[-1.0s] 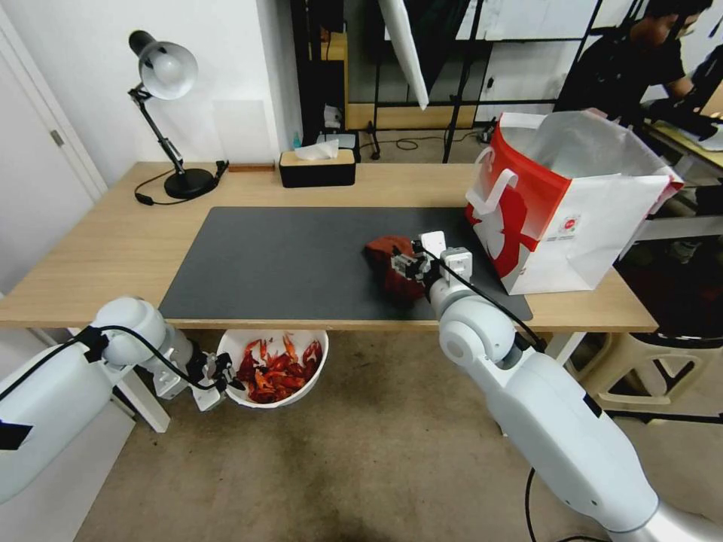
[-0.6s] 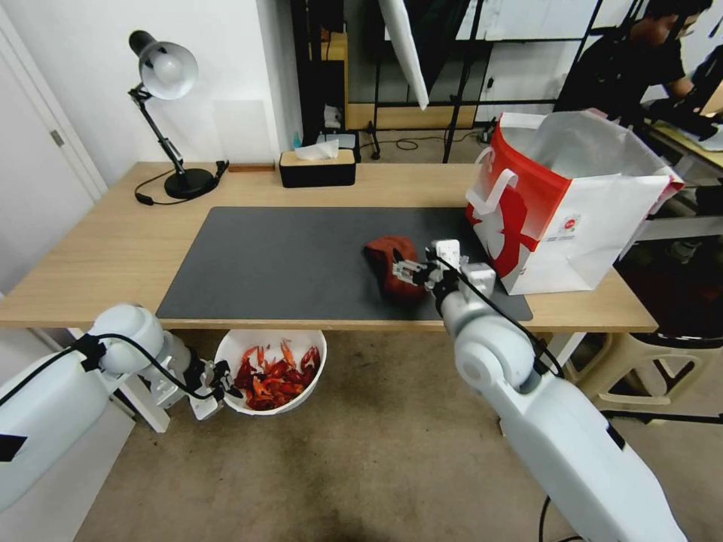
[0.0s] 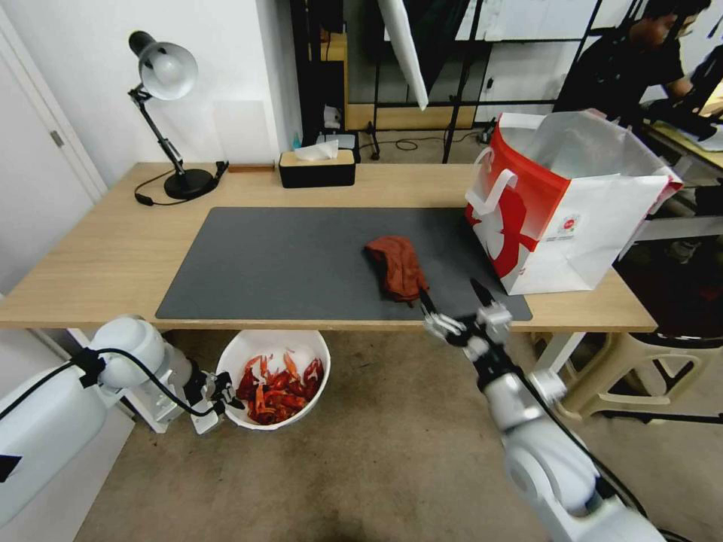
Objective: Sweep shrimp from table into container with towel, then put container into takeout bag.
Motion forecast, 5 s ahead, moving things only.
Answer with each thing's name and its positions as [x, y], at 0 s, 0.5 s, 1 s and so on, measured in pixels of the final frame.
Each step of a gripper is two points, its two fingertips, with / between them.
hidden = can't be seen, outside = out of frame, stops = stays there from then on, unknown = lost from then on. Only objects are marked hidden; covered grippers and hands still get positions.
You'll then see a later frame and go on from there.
white container of shrimp: [272, 374] [284, 403] [289, 426] [285, 349] [281, 272] [311, 199] [380, 155] [453, 99] [513, 70] [553, 72] [558, 88]
robot's left gripper: [241, 407]/[241, 407] [247, 433]/[247, 433] [247, 447]/[247, 447] [250, 391]/[250, 392] [257, 315]/[257, 315] [298, 249]/[297, 249] [367, 206]/[367, 207] [432, 148]/[432, 148] [485, 140]/[485, 140] [534, 141]/[534, 142] [514, 150]/[514, 151]
robot's right gripper: [475, 283]/[425, 292] [498, 322]/[447, 329] [492, 333]/[442, 340] [487, 355]/[437, 362] [474, 364]/[424, 372] [470, 361]/[420, 370] [476, 361]/[425, 367] [485, 362]/[433, 367] [488, 360]/[436, 365] [495, 362]/[444, 366] [501, 363]/[450, 366]

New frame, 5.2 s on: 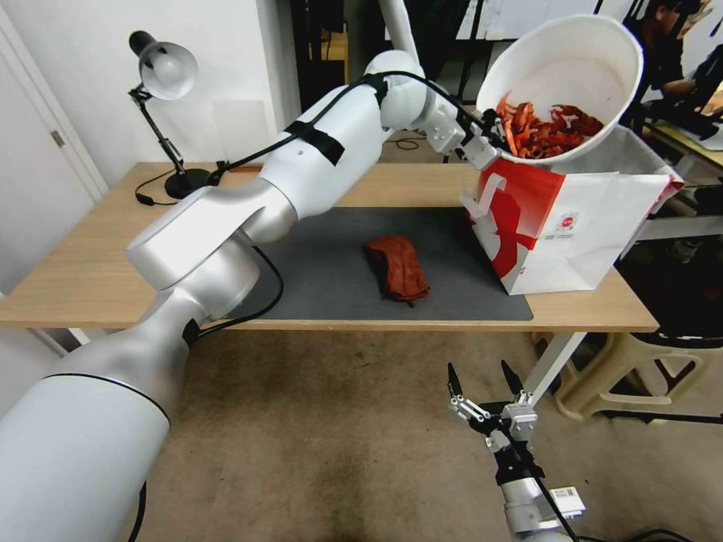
white container of shrimp: [560, 95] [583, 124] hidden hidden hidden hidden hidden hidden hidden hidden hidden
robot's left gripper: [511, 151]/[511, 151] [521, 139]/[506, 151] [536, 122]/[497, 157] [551, 73]/[542, 137] [464, 116]/[503, 144] [412, 142]/[461, 145] [312, 205]/[359, 213] [243, 276]/[293, 283] [216, 349]/[271, 349] stops
robot's right gripper: [503, 363]/[452, 366] [504, 362]/[453, 364] [503, 361]/[452, 364] [500, 361]/[449, 364] [497, 361]/[446, 364] [498, 362]/[446, 366] [500, 349]/[447, 353] [513, 345]/[458, 349] [521, 343]/[469, 344] stops

